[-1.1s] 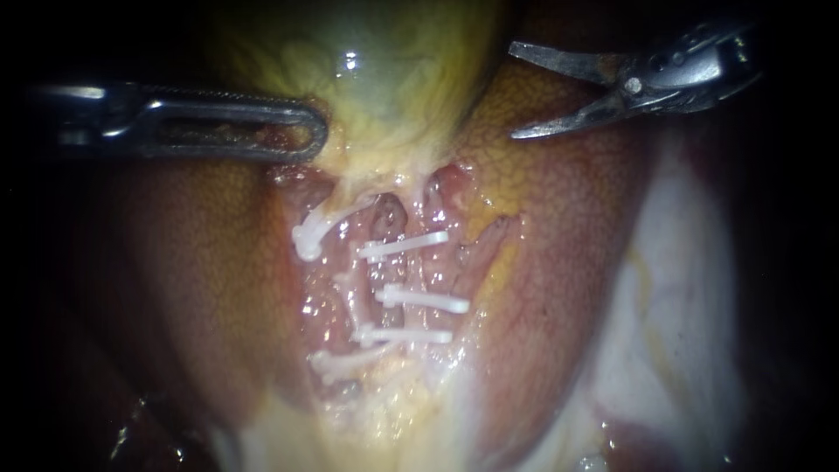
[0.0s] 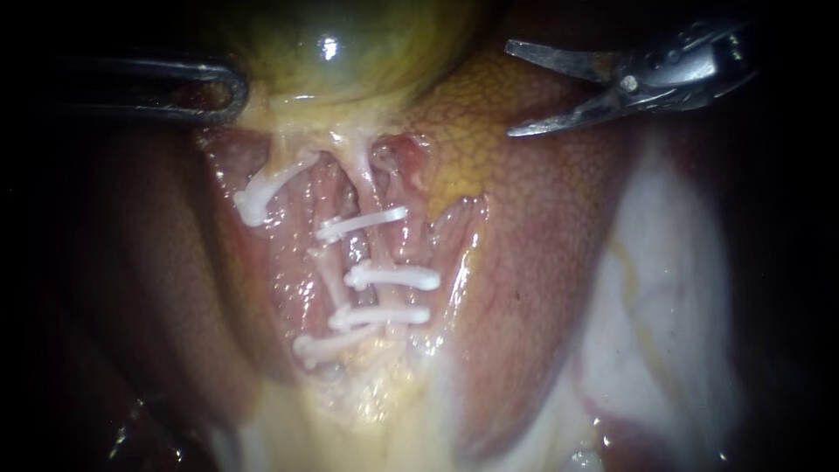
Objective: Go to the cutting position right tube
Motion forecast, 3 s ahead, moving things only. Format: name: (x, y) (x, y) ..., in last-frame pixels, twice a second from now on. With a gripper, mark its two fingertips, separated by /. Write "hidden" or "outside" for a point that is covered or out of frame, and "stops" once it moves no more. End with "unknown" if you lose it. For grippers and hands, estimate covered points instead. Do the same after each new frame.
right gripper: (506, 46)/(507, 132) (484, 75)/(478, 161) (454, 146)/(450, 228) (420, 196)/(415, 270) (397, 228)/(387, 297) (370, 250)/(360, 314) (314, 249)/(334, 307)

